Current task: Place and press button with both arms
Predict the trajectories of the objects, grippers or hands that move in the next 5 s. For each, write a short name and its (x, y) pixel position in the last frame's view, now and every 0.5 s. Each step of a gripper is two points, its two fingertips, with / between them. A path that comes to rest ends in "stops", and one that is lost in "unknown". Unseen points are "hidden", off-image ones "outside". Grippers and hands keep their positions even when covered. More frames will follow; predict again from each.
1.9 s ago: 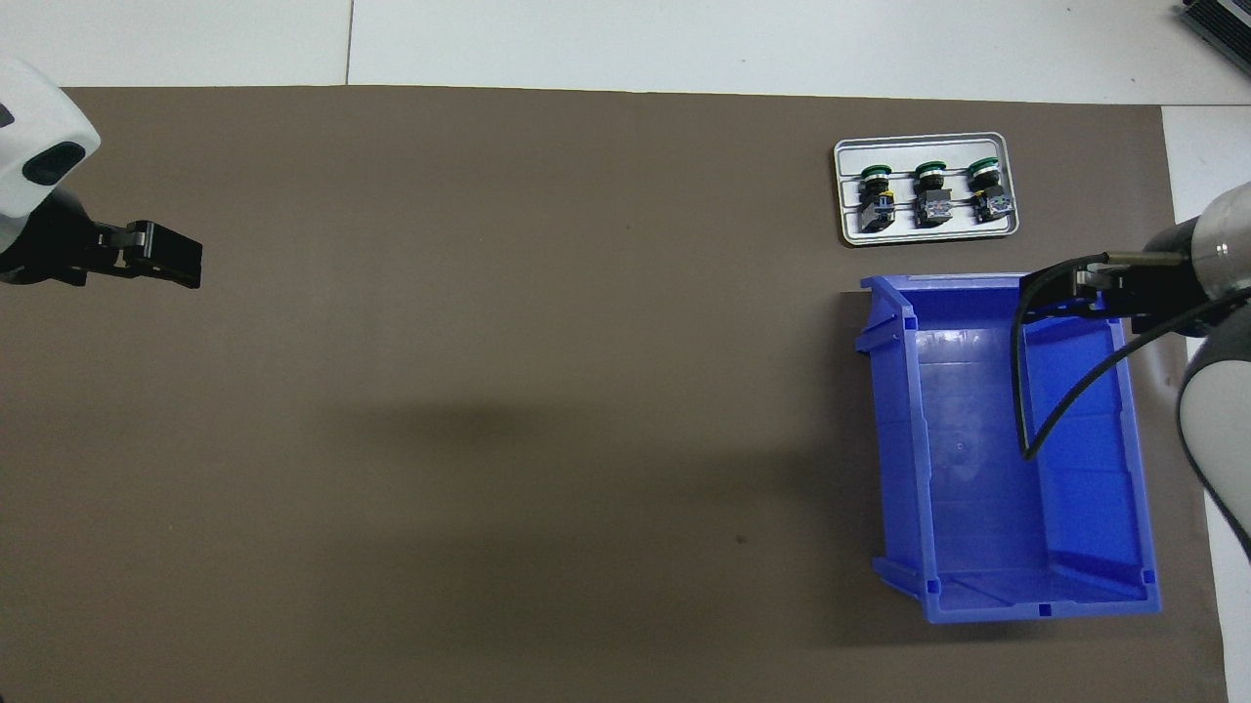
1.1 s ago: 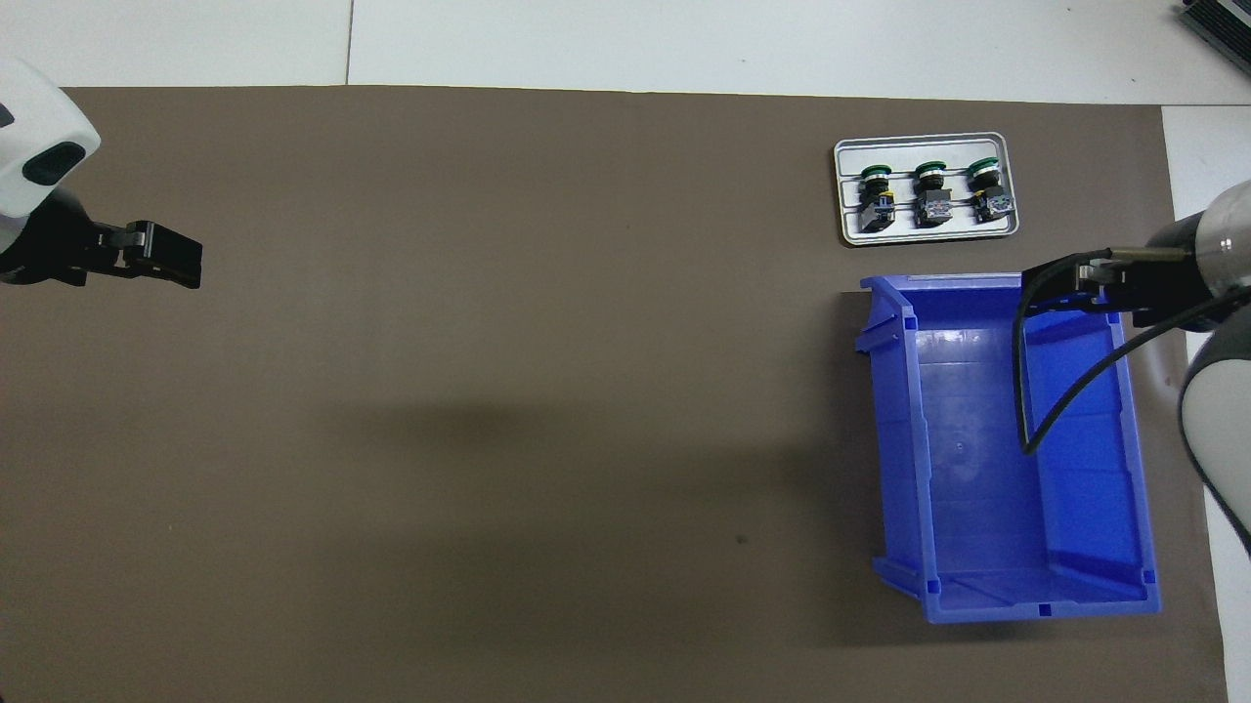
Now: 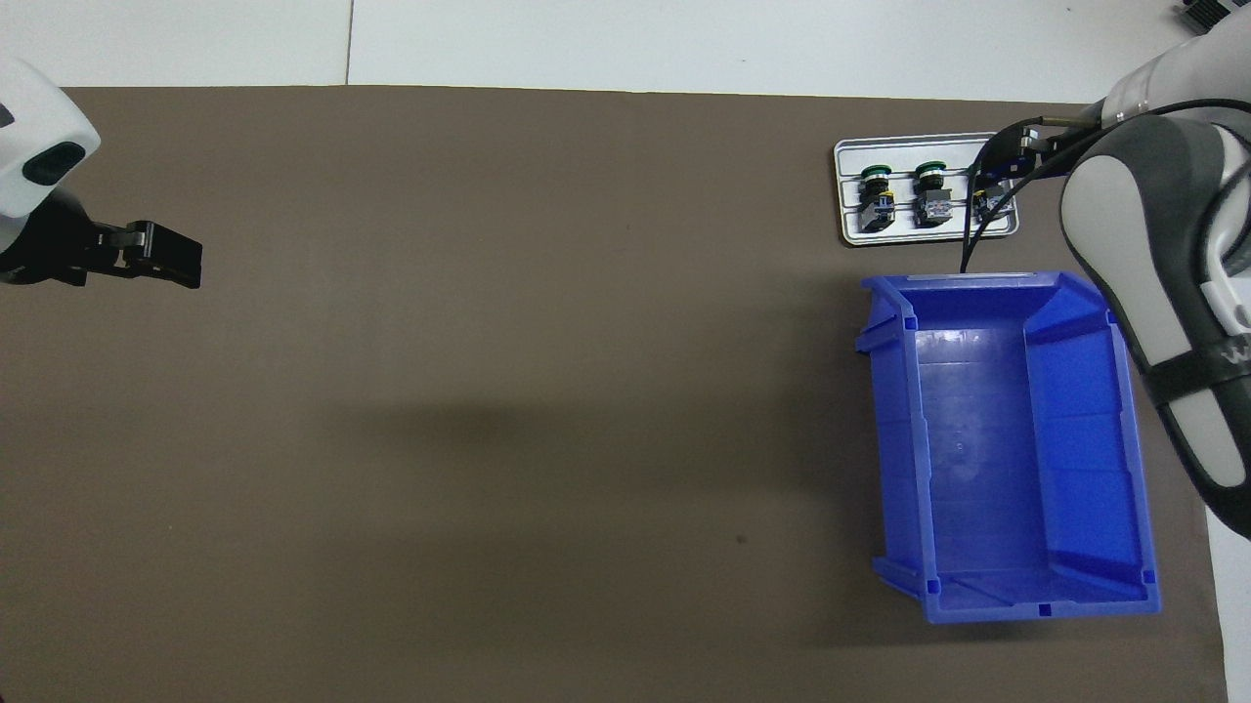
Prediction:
green push button: (932, 193) (932, 193) (932, 193) (933, 192) (935, 189) (908, 181) hidden hidden hidden hidden hidden
robot's right gripper: (1062, 187)/(985, 178) (1002, 184)/(939, 182) (975, 186)/(920, 186) (954, 199)/(910, 199) (961, 191)/(932, 190) (901, 202)/(872, 188) (745, 249)/(724, 223) (602, 317)/(592, 285) (536, 361)/(535, 329) (508, 380)/(511, 349) (514, 391)/(517, 362)

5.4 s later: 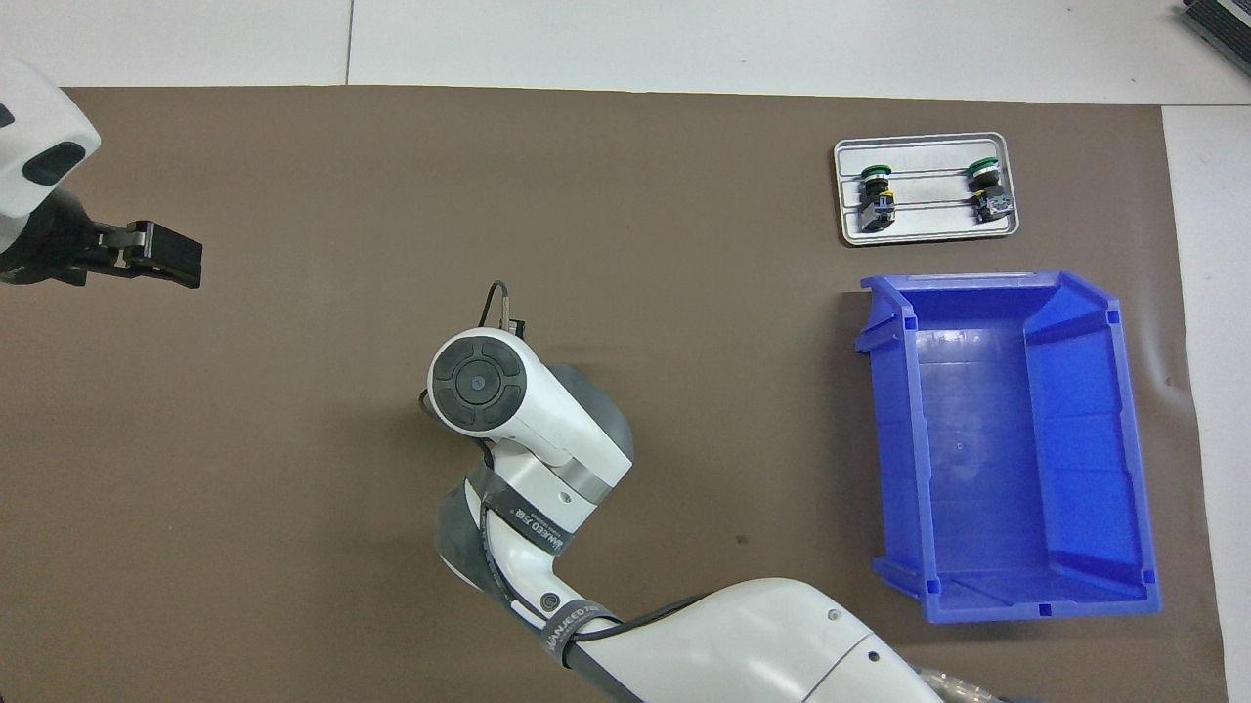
robot's left gripper: (176, 268)/(62, 266) (176, 268)/(62, 266) (176, 268)/(62, 266) (176, 268)/(62, 266) (176, 268)/(62, 266) (178, 268)/(65, 266) (263, 285)/(158, 260) (400, 336)/(332, 272) (480, 405)/(460, 324) (502, 413)/(497, 335) (524, 432)/(523, 361)
robot's right gripper: (509, 394)/(514, 364) (513, 414)/(521, 358) (535, 381)/(539, 307) (677, 348)/(655, 266) (863, 334)/(802, 265) (1045, 309)/(946, 286) (1136, 301)/(1025, 297) (1124, 310)/(1016, 309) stops

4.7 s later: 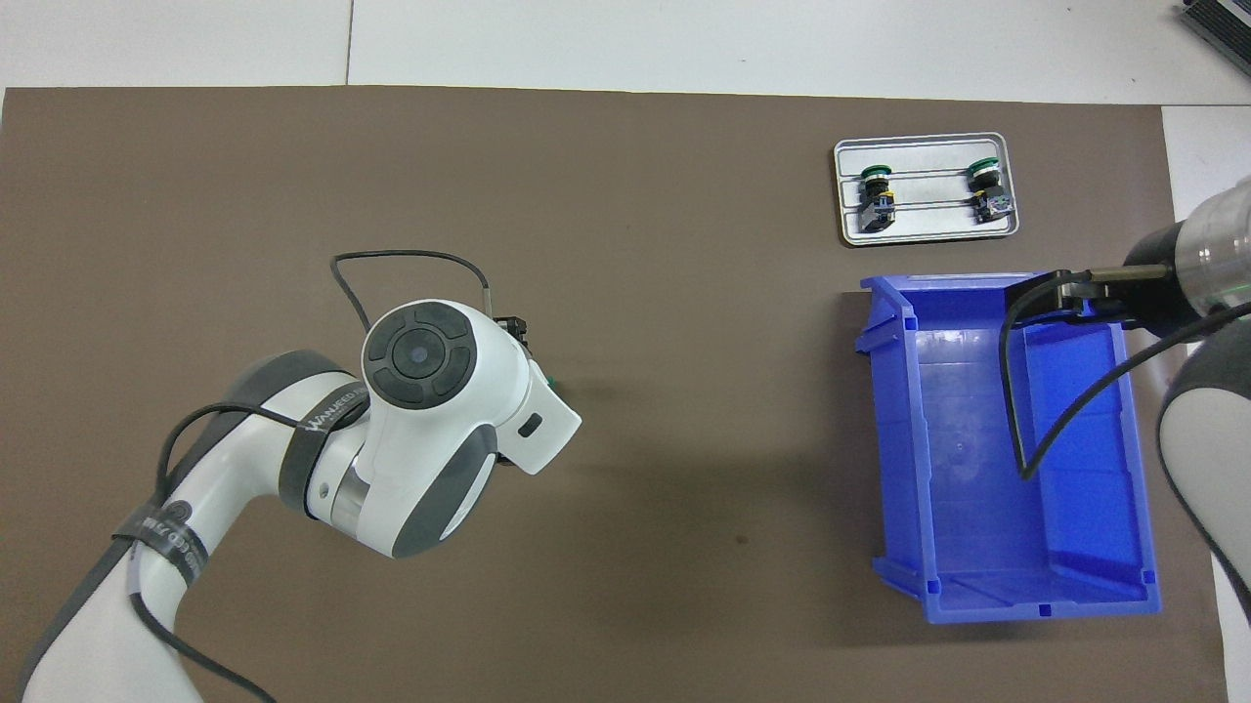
green push button: (522, 391) hidden hidden hidden hidden hidden hidden hidden (493, 381) stops
robot's left gripper: (519, 428)/(516, 352) (527, 425)/(525, 356) (534, 421)/(531, 354) (539, 423)/(534, 357) (536, 404)/(533, 368) (530, 379)/(529, 374) (529, 364)/(529, 364) (527, 360)/(527, 360) (521, 343)/(521, 343) (502, 343)/(478, 304) (511, 365)/(464, 325)

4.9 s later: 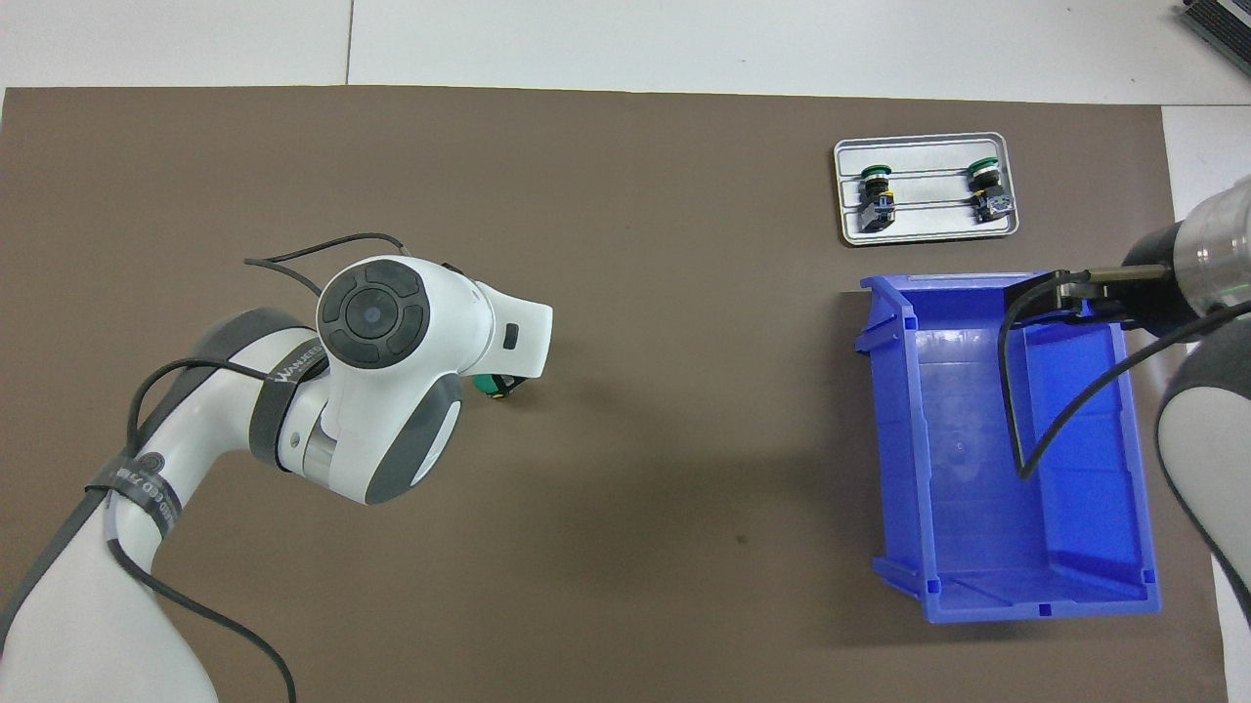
robot's left gripper: (510, 354)/(470, 314) (509, 373)/(458, 346) (476, 374)/(476, 374) (477, 380)/(477, 379) (483, 383)/(483, 383) (483, 386)/(482, 386) (448, 333)/(438, 332) (219, 308)/(197, 309) (182, 299)/(85, 299) (191, 257)/(80, 257) (190, 261)/(80, 261)

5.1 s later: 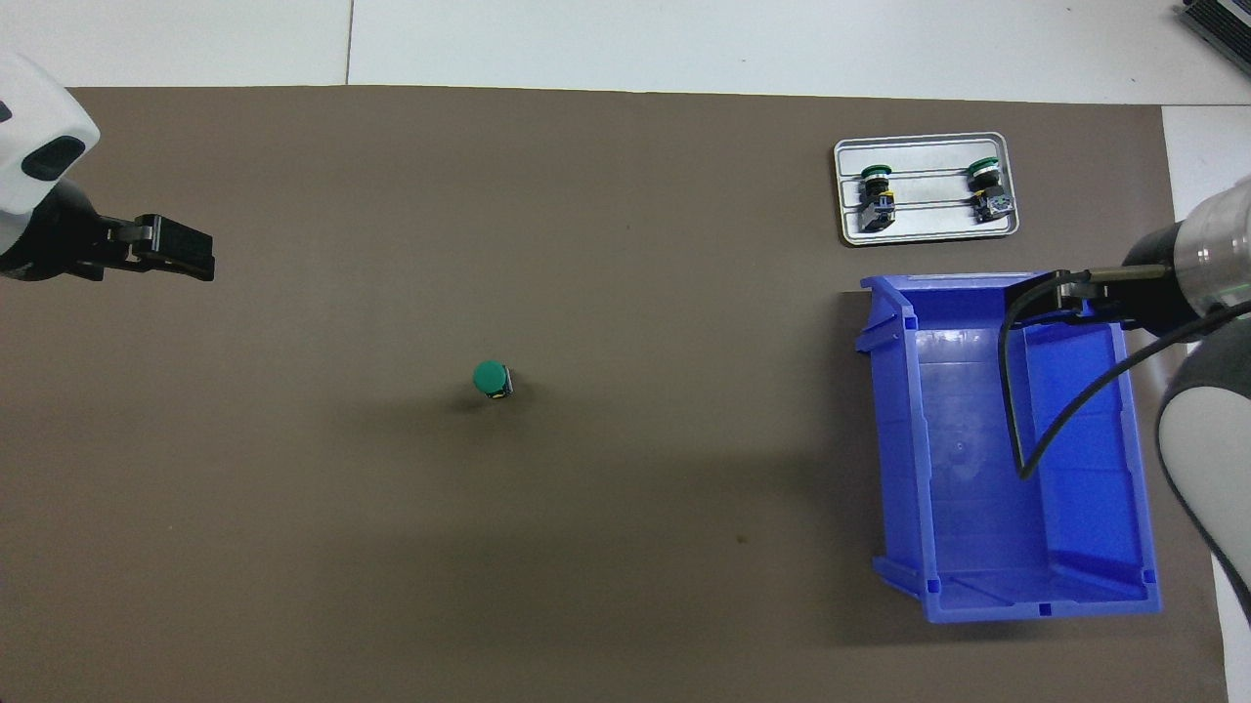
robot's right gripper: (1121, 318)/(1013, 317) (1121, 318)/(1013, 317) (1121, 318)/(1013, 317) (1125, 318)/(1018, 317) (1013, 328)/(908, 323) (787, 372)/(692, 358) (622, 394)/(543, 374) (545, 391)/(476, 372) (522, 366)/(458, 349) (526, 380)/(466, 365) (508, 382)/(477, 375)

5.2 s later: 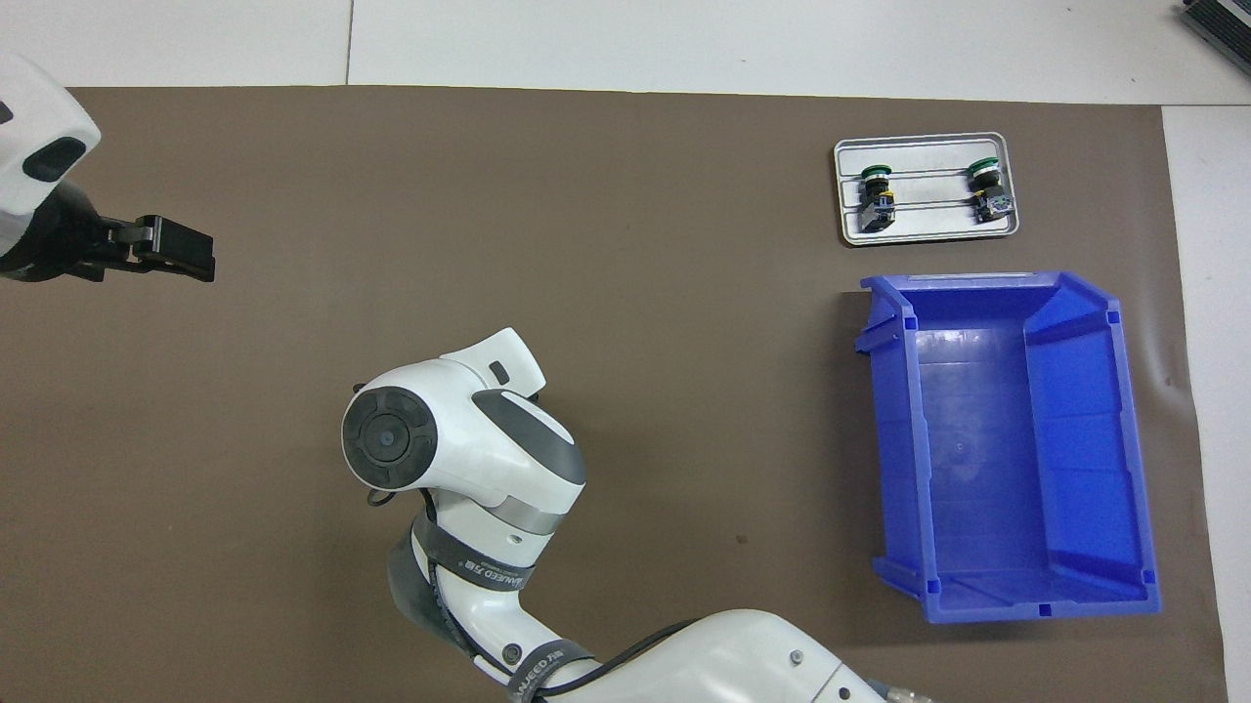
green push button: hidden hidden hidden hidden (981, 328) (973, 318) (966, 324) (959, 341) stops
robot's right gripper: (505, 385)/(474, 378) (586, 342)/(551, 332) (800, 340)/(760, 338) (988, 322)/(949, 334) (1006, 307)/(979, 329) (986, 300)/(967, 324) (976, 310)/(958, 334) (999, 298)/(963, 332) (1041, 288)/(977, 302) (1091, 283)/(993, 278) (1138, 275)/(1027, 267)

